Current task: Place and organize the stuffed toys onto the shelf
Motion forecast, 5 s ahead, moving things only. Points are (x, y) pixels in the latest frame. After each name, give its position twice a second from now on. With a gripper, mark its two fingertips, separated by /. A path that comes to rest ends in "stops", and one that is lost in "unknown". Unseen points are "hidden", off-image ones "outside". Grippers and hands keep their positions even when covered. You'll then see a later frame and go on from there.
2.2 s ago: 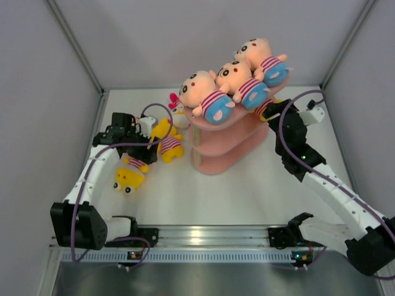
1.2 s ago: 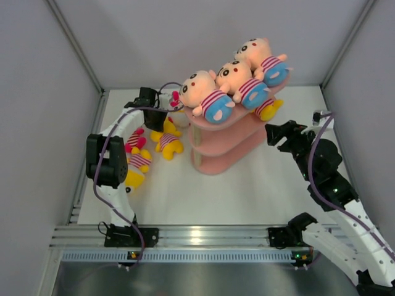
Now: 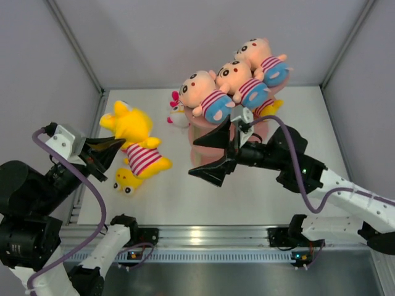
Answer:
yellow striped plush toy 2: (137, 139) (145, 146) (163, 158) (193, 173) (221, 169) (244, 156) (259, 137) (255, 129) (240, 125) (236, 119) (237, 116)
robot's left gripper: (122, 137)/(122, 137) (134, 142)/(134, 142) (127, 140)/(142, 153) (110, 142)/(135, 154) (110, 145)/(135, 155) (111, 146)/(136, 156) (111, 146)/(136, 156) (112, 145)/(137, 156) (112, 145)/(137, 156) (112, 146)/(137, 156) (119, 154)/(142, 163)
robot's right gripper: (188, 171)/(193, 143) (159, 195)/(161, 163) (165, 176)/(165, 175) (202, 198)/(202, 197) (246, 173)/(247, 172) (260, 152)/(260, 151) (274, 135)/(275, 134) (276, 130)/(276, 129) (245, 140)/(246, 140) (246, 130)/(247, 129) (246, 138)/(250, 124)

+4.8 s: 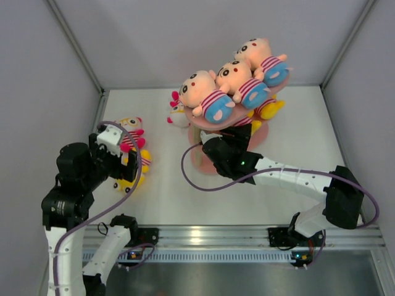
yellow striped plush toy 3: (133, 171) (133, 171) (138, 168) (151, 162) (162, 164) (164, 169) (163, 170) (168, 176) (205, 192) (228, 154) (229, 141)
robot's left gripper: (116, 150)/(140, 160) (114, 176)/(134, 185) (126, 178)/(135, 183) (142, 173)/(142, 173) (147, 176)/(148, 176) (149, 180)/(149, 181) (148, 181)/(148, 182) (147, 181)/(149, 185) (142, 170)/(152, 196) stops
robot's right gripper: (246, 135)/(249, 124) (246, 142)/(252, 124) (246, 147)/(256, 128) (243, 154)/(259, 132) (205, 175)/(215, 143) (184, 178)/(188, 143) (176, 178)/(175, 146) (175, 171)/(175, 169) (217, 186)/(217, 185) (247, 155)/(248, 154) (248, 142)/(249, 142)

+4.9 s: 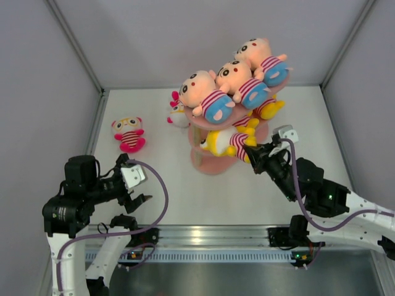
yellow striped plush toy 2: (236, 118) (236, 116) (236, 115) (237, 112) (235, 114) (233, 114) (231, 114) stops
yellow striped plush toy 3: (230, 142) (227, 137) (224, 133) (231, 127) (225, 131) (222, 132) (220, 134) (218, 135) (217, 136) (216, 134) (219, 135)
robot's right gripper: (246, 144)/(247, 144) (242, 139)/(244, 139) (237, 134)/(238, 134) (248, 126)/(249, 126) (236, 130)/(237, 130) (227, 131)/(228, 131) (229, 139)/(231, 138) (228, 145)/(244, 141) (225, 145)/(229, 144) (214, 147)/(235, 140) (219, 144)/(242, 137)

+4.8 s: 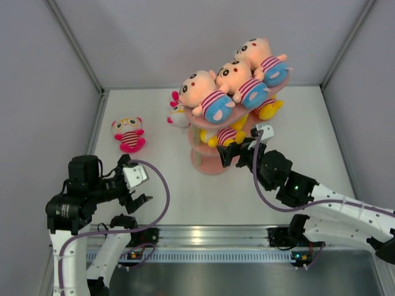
yellow striped plush toy 2: (230, 114) (230, 114) (230, 115) (230, 115) (230, 115) (229, 115) (229, 115) (228, 115) (230, 115) (233, 114) (238, 114)
robot's left gripper: (142, 171)/(152, 196) (141, 171)/(152, 196) (140, 172)/(151, 196) (144, 150)/(156, 162) (162, 127)/(172, 133) (181, 118)/(189, 120) (190, 120)/(196, 121) (192, 121)/(196, 122) (195, 123)/(195, 123) (192, 116)/(192, 116) (189, 114)/(189, 114)
robot's right gripper: (218, 145)/(241, 138) (221, 146)/(243, 139) (233, 142)/(256, 136) (252, 123)/(268, 123) (247, 117)/(258, 117) (244, 114)/(255, 115) (244, 112)/(255, 113) (243, 111)/(253, 112) (246, 110)/(249, 111) (252, 110)/(253, 110) (260, 110)/(261, 110)

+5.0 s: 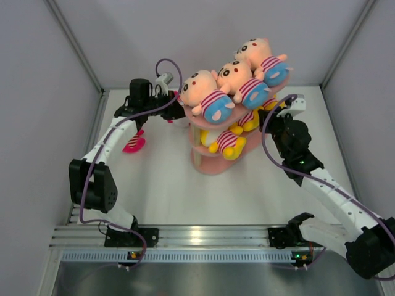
yellow striped plush toy 3: (222, 139) (222, 139) (222, 139) (222, 139) (221, 137) (215, 132) (213, 129) stops
pink and white plush panda: (128, 134) (128, 134) (128, 134) (128, 134) (128, 134) (128, 134) (128, 134) (128, 134) (127, 135) (125, 142) (127, 154)
robot's left gripper: (189, 114)/(189, 114) (189, 114)/(189, 114) (182, 116)/(182, 116) (162, 115)/(162, 115) (142, 128)/(145, 129) (136, 129)/(143, 132) (121, 135)/(134, 138) (120, 130)/(135, 132) (130, 140)/(130, 140) (123, 144)/(123, 144) (122, 157)/(122, 157)
robot's right gripper: (261, 110)/(262, 110) (259, 111)/(266, 112) (254, 123)/(270, 122) (242, 146)/(252, 141) (238, 147)/(243, 145) (229, 144)/(232, 143) (228, 141)/(234, 139) (229, 144)/(240, 140) (236, 146)/(250, 140) (222, 152)/(236, 133) (146, 185)/(159, 161)

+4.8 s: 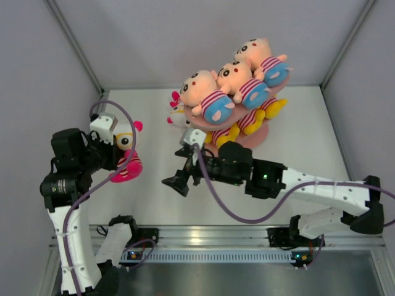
pink and white plush panda: (126, 152) (128, 158) (154, 182) (204, 194) (231, 171) (235, 155) (242, 153) (249, 139) (249, 131) (250, 127) (249, 126)
robot's left gripper: (122, 151)/(122, 151) (123, 160)/(123, 160) (115, 159)/(135, 165) (115, 160)/(136, 166) (117, 159)/(138, 166) (118, 159)/(138, 166) (119, 159)/(139, 166) (120, 159)/(139, 166) (120, 160)/(140, 167) (122, 166)/(139, 172) (149, 135)/(164, 142)
robot's right gripper: (163, 180)/(175, 153) (132, 182)/(144, 165) (159, 193)/(159, 192) (215, 207)/(215, 206) (244, 172)/(244, 172) (240, 161)/(240, 161) (243, 165)/(244, 164) (256, 148)/(260, 148) (263, 144)/(266, 145) (264, 135)/(268, 136) (271, 127)/(279, 130)

